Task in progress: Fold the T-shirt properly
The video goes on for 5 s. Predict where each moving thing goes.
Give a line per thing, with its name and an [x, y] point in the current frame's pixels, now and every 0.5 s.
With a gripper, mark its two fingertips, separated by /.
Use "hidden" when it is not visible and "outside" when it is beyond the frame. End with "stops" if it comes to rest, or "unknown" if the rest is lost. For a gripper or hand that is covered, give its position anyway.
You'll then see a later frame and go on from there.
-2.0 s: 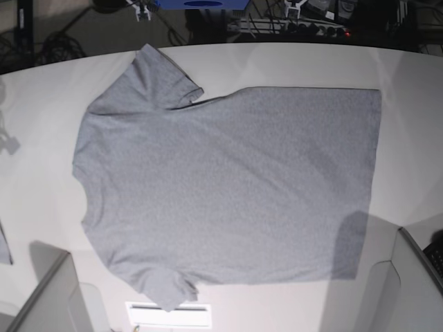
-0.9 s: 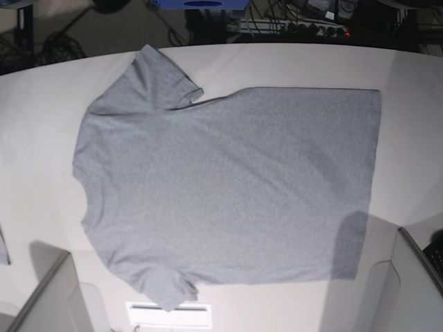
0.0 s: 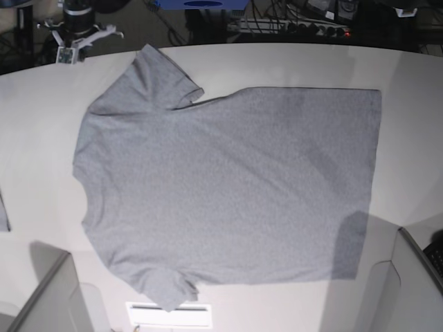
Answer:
gray T-shirt: [223, 183] [223, 183] [223, 183] [223, 183] [223, 183] [223, 183] [223, 183] [224, 181] [228, 176] [230, 168] [229, 166]
crumpled gray cloth: [3, 214] [2, 210] [3, 201] [3, 202] [2, 205] hidden hidden hidden hidden hidden hidden
robot's left gripper: [396, 38]/[396, 38] [431, 56]/[413, 64] outside/[431, 82] outside/[432, 79] [436, 69]/[418, 80] [398, 79]/[382, 91] [382, 99]/[368, 111] [373, 100]/[367, 105] [371, 96]/[371, 96] [375, 82]/[375, 82] [379, 92]/[378, 92]
robot's right gripper: [81, 63]/[81, 63] [114, 95]/[103, 86] [88, 106]/[81, 94] [102, 107]/[95, 96] [115, 102]/[108, 92] [118, 89]/[118, 89] [118, 89]/[118, 89] [118, 89]/[118, 89] [118, 89]/[118, 88] [117, 72]/[116, 72] [114, 87]/[114, 87]

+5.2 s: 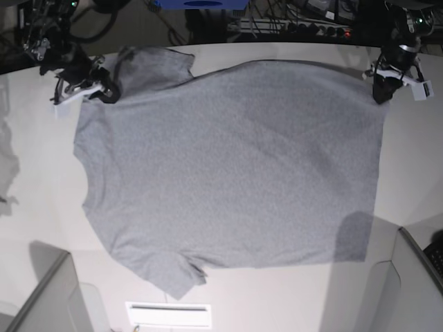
gray T-shirt: [228, 167] [228, 177] [230, 186] [231, 190] [231, 194] [230, 196] stops
robot's left gripper: [379, 102]/[378, 102] [387, 118]/[386, 119] [385, 121]/[384, 121] [389, 132]/[388, 132] [388, 152]/[387, 153] [389, 162]/[389, 163] [375, 168]/[374, 169] [416, 155]/[398, 175] [391, 110]/[383, 119] [397, 121]/[387, 137] [387, 129]/[379, 140]
robot's right gripper: [111, 104]/[111, 104] [112, 128]/[112, 128] [114, 147]/[114, 147] [128, 164]/[128, 164] [127, 174]/[127, 174] [123, 180]/[123, 179] [121, 184]/[120, 183] [95, 179]/[88, 169] [102, 130]/[97, 118] [100, 131]/[96, 119] [91, 127]/[87, 114]

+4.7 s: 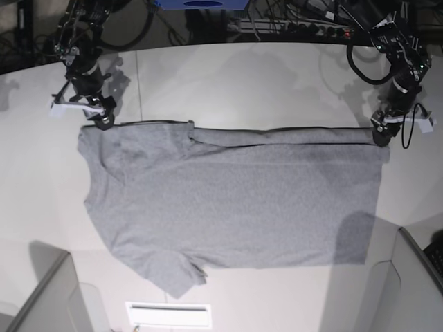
gray T-shirt: [228, 199] [228, 199] [228, 199] [228, 199] [230, 189] [244, 201] [248, 177] [242, 152] [241, 142] [241, 138] [241, 137]
robot's left gripper: [391, 127]/[379, 142] [384, 130]/[379, 138] [383, 133]/[377, 141] [382, 134]/[381, 135] [387, 129]/[387, 130] [413, 149]/[412, 150] [409, 111]/[409, 112] [407, 92]/[406, 93] [406, 81]/[406, 82] [404, 77]/[403, 78] [408, 73]/[400, 81]
robot's right gripper: [100, 130]/[96, 119] [85, 125]/[82, 112] [94, 123]/[91, 111] [96, 136]/[93, 125] [87, 133]/[86, 133] [92, 162]/[92, 161] [94, 134]/[94, 133] [86, 93]/[86, 92] [90, 82]/[90, 82] [92, 73]/[92, 72] [91, 78]/[90, 66]

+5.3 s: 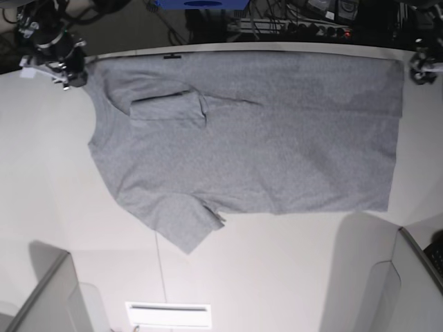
robot's left gripper: [430, 64]/[418, 81] outside/[439, 117] [438, 120]/[420, 134] [437, 119]/[419, 132] [437, 118]/[419, 131] [437, 118]/[419, 131] [437, 118]/[418, 132] [431, 132]/[409, 142] [411, 164]/[389, 173] [413, 195]/[391, 204] [408, 203]/[387, 212]
robot's right gripper: [75, 87]/[74, 75] [94, 178]/[84, 170] [101, 226]/[90, 221] [115, 214]/[103, 211] [130, 224]/[111, 221] [140, 221]/[121, 217] [138, 217]/[126, 217] [131, 215]/[131, 215] stops

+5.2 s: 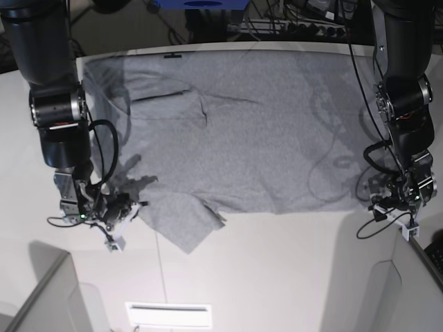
gray T-shirt: [241, 137] [241, 137] [241, 137] [241, 137] [241, 135] [241, 133] [243, 124] [244, 113] [243, 104] [242, 100] [242, 98]
robot's left gripper: [399, 208]/[377, 215] [398, 201]/[376, 208] [379, 207]/[378, 207] [382, 213]/[381, 213] [392, 212]/[390, 212] [399, 196]/[398, 197] [404, 183]/[403, 183] [409, 173]/[407, 173] [405, 152]/[403, 152] [414, 134]/[413, 134] [413, 131]/[412, 131]
robot's right gripper: [133, 216]/[133, 216] [130, 216]/[129, 216] [131, 215]/[131, 215] [130, 220]/[130, 220] [133, 227]/[132, 227] [119, 213]/[119, 213] [108, 200]/[108, 200] [96, 174]/[96, 174] [92, 149]/[92, 149] [97, 127]/[97, 127] [106, 109]/[106, 109]

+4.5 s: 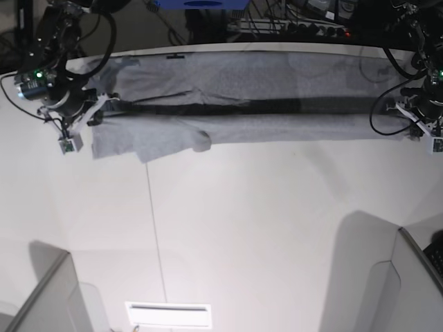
gray T-shirt: [242, 100] [242, 98] [242, 97] [242, 95] [242, 95] [242, 95] [242, 108] [242, 136] stops
crumpled gray cloth: hidden hidden hidden hidden hidden hidden hidden hidden [8, 185] [15, 171] [12, 165]
robot's left gripper: [414, 134]/[413, 134] [413, 131]/[412, 131] [411, 117]/[410, 117] [409, 108]/[408, 108] [418, 106]/[402, 105] [390, 106]/[390, 106] [387, 112]/[387, 112] [386, 146]/[386, 146] [425, 145]/[425, 145] [418, 130]/[392, 138] [406, 137]/[383, 148]
robot's right gripper: [97, 127]/[97, 127] [106, 109]/[106, 109] [107, 100]/[106, 100] [100, 95]/[100, 95] [106, 92]/[93, 92] [123, 113]/[123, 113] [111, 129]/[111, 129] [99, 169]/[98, 169] [117, 169]/[116, 169] [125, 151]/[125, 151] [124, 150]/[124, 151]

